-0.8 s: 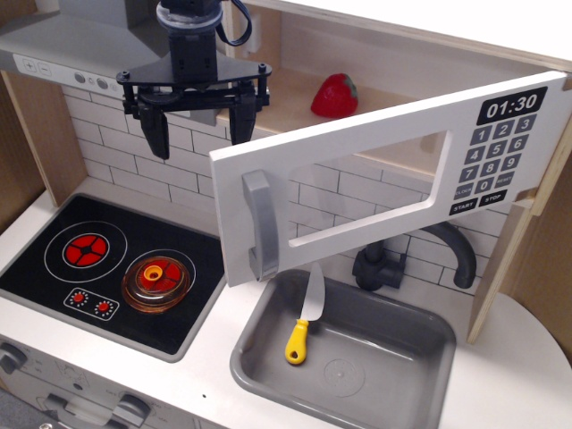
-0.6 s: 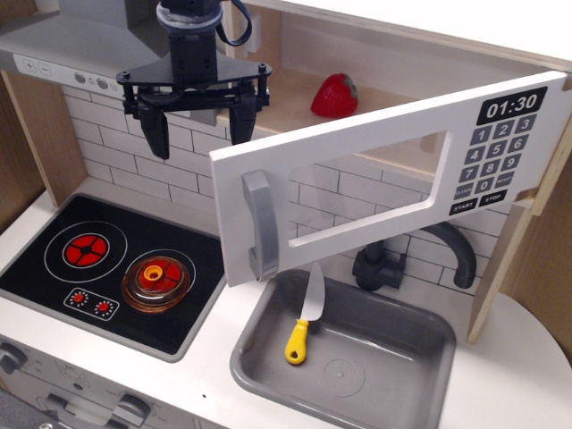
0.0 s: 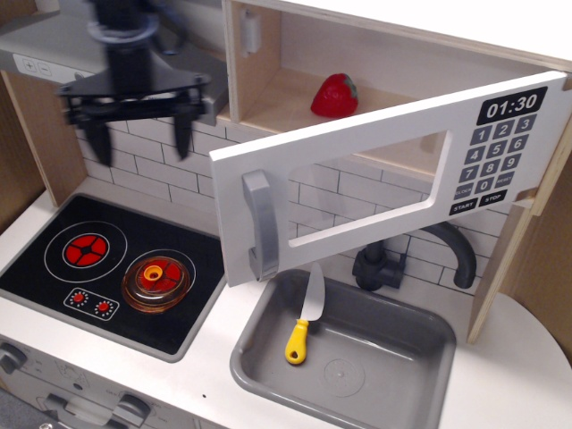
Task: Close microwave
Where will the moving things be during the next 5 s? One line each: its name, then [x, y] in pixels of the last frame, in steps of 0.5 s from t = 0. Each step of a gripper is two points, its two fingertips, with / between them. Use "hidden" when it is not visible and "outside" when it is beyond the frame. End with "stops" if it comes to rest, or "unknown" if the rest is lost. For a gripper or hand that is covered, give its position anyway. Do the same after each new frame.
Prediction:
white microwave door: [386, 180] [386, 180] [386, 180] [386, 180] [386, 180] [384, 166] [380, 144] [380, 120] [385, 106] [388, 99] [389, 97]
black robot gripper: [105, 165]/[183, 158] [57, 212]/[137, 213] [103, 269]/[190, 274] [209, 296]/[301, 306] [317, 289]/[412, 299] [326, 259]/[414, 262] [306, 227]/[383, 224] [274, 192]/[345, 185] [266, 162]/[334, 153] [272, 148]/[338, 135] [271, 153]/[337, 141]

